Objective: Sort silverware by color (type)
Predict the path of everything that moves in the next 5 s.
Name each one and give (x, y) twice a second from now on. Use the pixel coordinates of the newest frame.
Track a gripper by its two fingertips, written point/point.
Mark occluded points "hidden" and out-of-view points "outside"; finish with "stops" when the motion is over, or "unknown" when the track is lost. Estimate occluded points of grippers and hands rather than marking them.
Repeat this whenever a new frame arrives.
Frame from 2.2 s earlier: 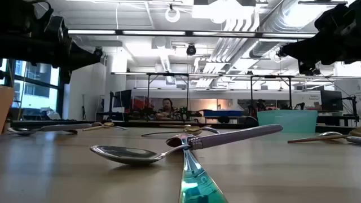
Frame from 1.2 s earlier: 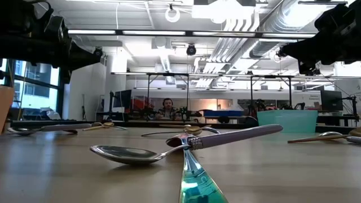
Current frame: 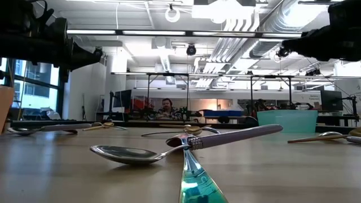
robot's right gripper: (284, 42)/(284, 42) (289, 4)/(289, 4) (258, 41)/(258, 41) (221, 70)/(222, 75) (198, 109)/(200, 111) (202, 136)/(203, 136) (208, 139)/(209, 139) (239, 85)/(239, 85) outside outside outside

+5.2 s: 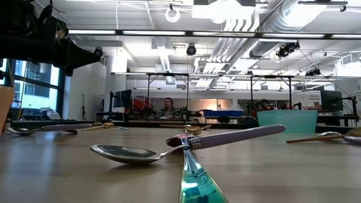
gray-handled spoon: (49, 129) (49, 129) (49, 129) (49, 129) (49, 129) (49, 129) (51, 124) (51, 91) (23, 36) hidden hidden
robot's left gripper: (101, 59)/(101, 59) (101, 57)/(101, 57) (100, 59)/(100, 59) (99, 63)/(98, 62) (90, 93)/(85, 91) (76, 124)/(66, 125) (65, 141)/(59, 143) (87, 94)/(85, 93) outside outside outside
robot's right gripper: outside outside outside (247, 53)/(247, 53) (212, 69)/(212, 69) (213, 69)/(213, 69) (213, 70)/(213, 70) (214, 71)/(214, 71) (205, 75)/(205, 75) stops

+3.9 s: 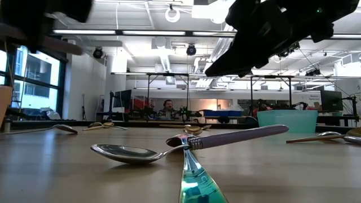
gold spoon: (332, 136) (332, 136) (332, 136) (332, 136) (332, 136) (332, 136) (332, 136) (332, 136) (332, 136) (325, 136) (298, 114)
robot's left gripper: (27, 50)/(28, 45) outside outside outside outside (96, 44)/(96, 44) (133, 81)/(133, 81) (128, 91)/(128, 91) (128, 91)/(128, 91) (131, 87)/(131, 87) (137, 82)/(137, 82)
robot's right gripper: (206, 75)/(206, 75) (205, 75)/(205, 75) (205, 77)/(205, 77) (205, 77)/(205, 77) (206, 79)/(206, 79) (206, 87)/(206, 87) (213, 104)/(214, 105) (285, 113)/(282, 115) (335, 142)/(328, 141) (333, 149)/(332, 149) (305, 128)/(305, 128)

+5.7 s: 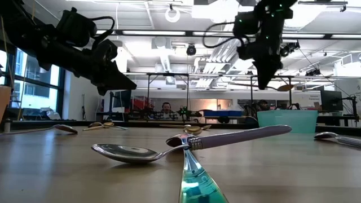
gold spoon: (265, 87) (288, 108) hidden hidden hidden hidden hidden hidden hidden hidden hidden
robot's left gripper: (137, 87)/(137, 87) (136, 88)/(136, 88) (136, 88)/(136, 88) (136, 88)/(136, 88) (135, 91)/(135, 91) (138, 88)/(138, 88) (147, 86)/(147, 86) (174, 103)/(175, 102) (162, 114)/(163, 114) (130, 127)/(129, 127) (115, 112)/(114, 112)
robot's right gripper: (262, 89)/(262, 89) (285, 110)/(285, 110) (286, 121)/(286, 121) (284, 121)/(288, 120) (258, 102)/(259, 102) (228, 83)/(228, 83) (227, 78)/(227, 78) (226, 76)/(226, 76) (227, 77)/(227, 77) (228, 80)/(228, 80) (228, 80)/(228, 80)

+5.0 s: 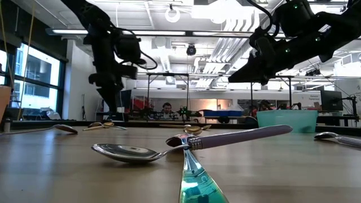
silver spoon: (107, 126) (107, 126) (107, 126) (107, 126) (105, 126) (104, 125) (119, 106) (141, 80) (149, 68) (158, 57) (161, 50)
robot's left gripper: (115, 112)/(114, 112) (116, 112)/(114, 113) (118, 109)/(115, 109) (119, 118)/(115, 121) (116, 129)/(111, 131) (113, 130)/(113, 130) (125, 99)/(125, 99) (156, 64)/(156, 64) (158, 45)/(158, 44) (158, 36)/(158, 35) (160, 30)/(159, 29)
robot's right gripper: (228, 80)/(228, 80) (228, 80)/(228, 80) (228, 79)/(228, 79) (228, 80)/(228, 80) (230, 85)/(230, 85) (230, 85)/(230, 85) (230, 85)/(230, 85) (226, 73)/(226, 73) (205, 68)/(207, 72) (167, 56)/(172, 62) (155, 47)/(161, 54)

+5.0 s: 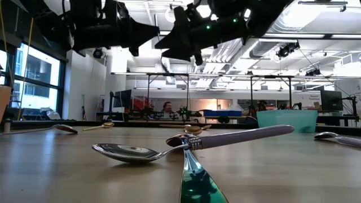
silver spoon: (161, 50) (161, 46) (170, 74) hidden hidden hidden hidden hidden hidden hidden hidden
robot's left gripper: (160, 30)/(159, 29) (160, 26)/(160, 25) (159, 38)/(157, 32) (152, 50)/(152, 50) (148, 51)/(148, 51) (148, 52)/(148, 52) (148, 52)/(148, 52) (148, 52)/(148, 52) (148, 52)/(148, 52) (148, 53)/(148, 53) (148, 57)/(148, 57)
robot's right gripper: (155, 47)/(161, 54) (154, 53)/(154, 54) (165, 62)/(165, 62) (169, 51)/(169, 51) (246, 4)/(246, 4) outside outside outside outside (337, 51)/(337, 52) (234, 84)/(234, 84)

